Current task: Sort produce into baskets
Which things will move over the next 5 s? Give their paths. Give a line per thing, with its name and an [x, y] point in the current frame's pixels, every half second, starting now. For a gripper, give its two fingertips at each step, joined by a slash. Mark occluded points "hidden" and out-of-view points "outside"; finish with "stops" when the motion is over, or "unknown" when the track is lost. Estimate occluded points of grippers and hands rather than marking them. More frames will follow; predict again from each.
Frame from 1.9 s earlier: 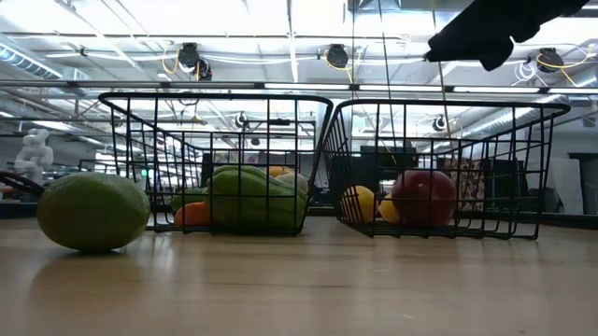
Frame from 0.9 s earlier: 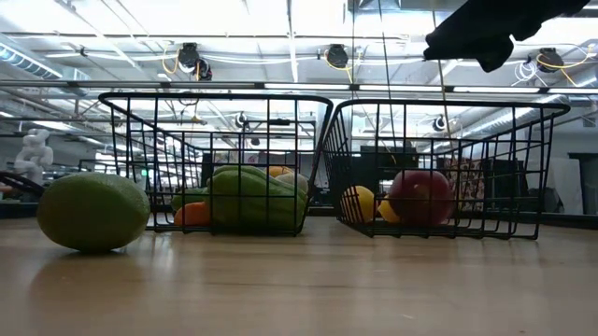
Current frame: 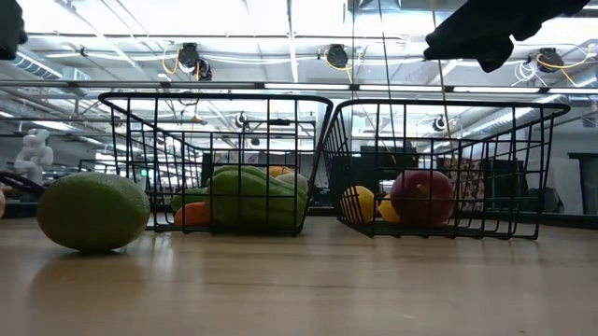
orange sweet potato: [0, 201] [0, 118] [73, 112] [147, 105] [191, 144] [176, 182] [172, 186] stops
green lime: [93, 212] [93, 212] [93, 212] [93, 212] [93, 212] [93, 212] [93, 212] [93, 212] [93, 212] [93, 212] [108, 211]
robot's left gripper: outside outside [181, 25]/[169, 5] [212, 102]/[205, 98] [191, 127]/[179, 112] [213, 80]/[210, 50] outside [101, 70]/outside [108, 161]/[22, 193] [118, 197]/[43, 242] [138, 203]/[70, 246]
robot's right gripper: [428, 42]/[425, 54] [428, 42]/[425, 53] [428, 41]/[425, 53] [438, 35]/[433, 47] [438, 37]/[432, 47] [438, 37]/[432, 47] [437, 39]/[432, 50] [424, 18]/[419, 32] [429, 3]/[423, 21] [431, 1]/[424, 19] outside/[436, 10]

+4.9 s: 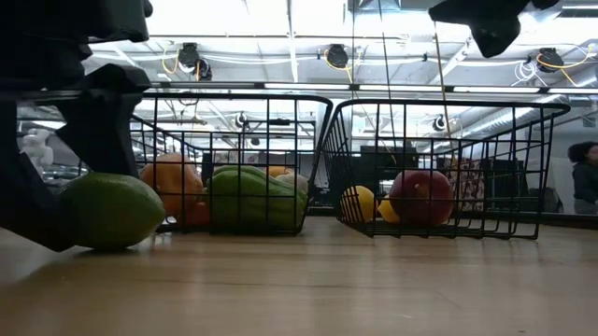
green lime: [109, 211] [105, 211] [207, 39] [321, 0] [330, 0] [339, 0] [347, 0] [356, 0] [374, 5] [430, 31] [449, 68]
robot's left gripper: [137, 203]/[69, 247] [132, 207]/[81, 240] [222, 73]/[186, 61] [326, 4]/outside [348, 1]/outside [354, 9]/outside [354, 10]/outside [362, 8]/outside outside [176, 9]/outside [95, 9]/outside
robot's right gripper: outside/[431, 14] outside/[437, 3] outside outside [367, 25]/outside [355, 19]/outside [350, 5]/outside [349, 2]/outside outside outside [439, 69]/[439, 71]

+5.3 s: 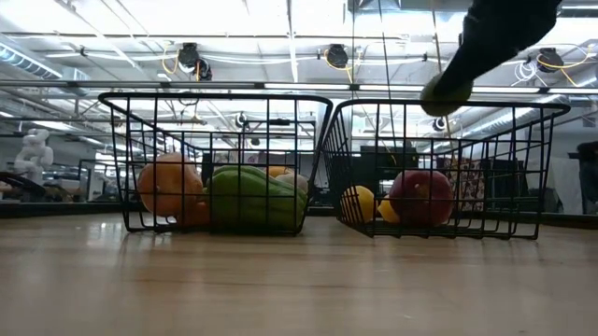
green lime: [446, 94] [423, 209] [419, 210] stops
robot's right gripper: [436, 92]/[437, 91] [434, 107]/[437, 108] [413, 5]/[412, 26] [415, 2]/[413, 22] [415, 2]/[413, 22] [415, 2]/[412, 22] [415, 2]/[412, 22] [417, 13]/[412, 32] [421, 10]/[415, 30] stops

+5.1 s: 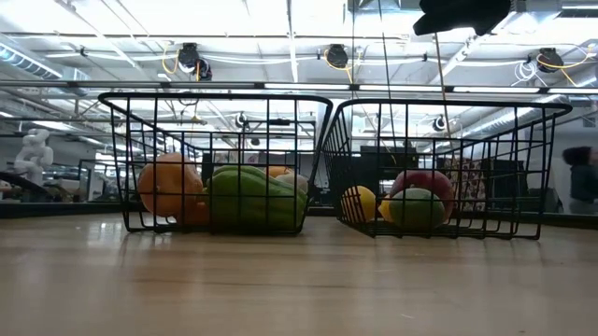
dark purple plum: hidden hidden hidden [305, 0] [334, 41] [362, 103] [368, 142] [368, 168] [365, 193] stops
robot's left gripper: outside outside outside outside [329, 24]/[338, 3] [347, 108]/[359, 103] [357, 146]/[369, 147] [355, 152]/[368, 154] [358, 103]/[369, 96] [336, 36]/[334, 15] outside
robot's right gripper: [423, 10]/[416, 30] [423, 10]/[416, 30] [433, 2]/[422, 23] outside outside outside outside outside outside outside outside

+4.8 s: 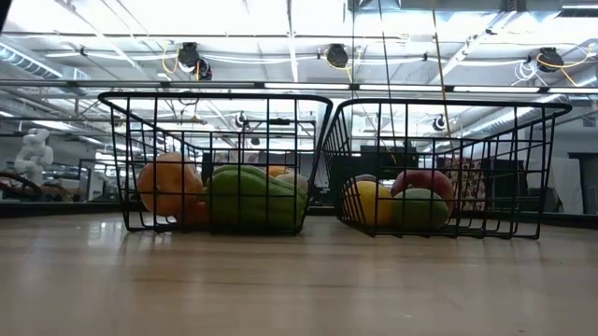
yellow lemon: hidden hidden hidden hidden [525, 0] [491, 41] [479, 124] [491, 199] [477, 206] [471, 209] [471, 209]
robot's left gripper: outside outside outside outside outside [278, 3]/outside [234, 15]/[249, 4] [238, 13]/outside [226, 20]/[233, 10] [186, 52]/[186, 51] [163, 74]/[163, 74]
robot's right gripper: outside outside outside outside outside [469, 33]/[470, 49] [453, 104]/[457, 107] [443, 121]/[449, 121] [436, 21]/[431, 35] [458, 57]/[458, 57] [477, 92]/[477, 92]

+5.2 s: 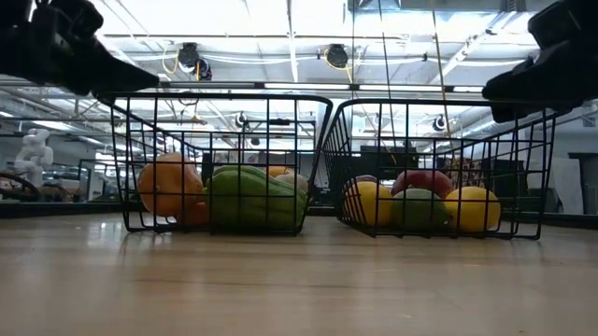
robot's left gripper: [159, 79]/[158, 79] [157, 95]/[157, 95] [158, 113]/[158, 113] [159, 118]/[159, 118] [159, 119]/[159, 119] [162, 120]/[162, 120] [162, 118]/[162, 118] [158, 103]/[158, 103] [151, 83]/[151, 83] stops
robot's right gripper: [482, 92]/[482, 92] [500, 101]/[500, 101] [517, 88]/[517, 88] [524, 53]/[524, 53] [496, 69]/[496, 69] [486, 76]/[486, 76] [480, 82]/[480, 82] stops

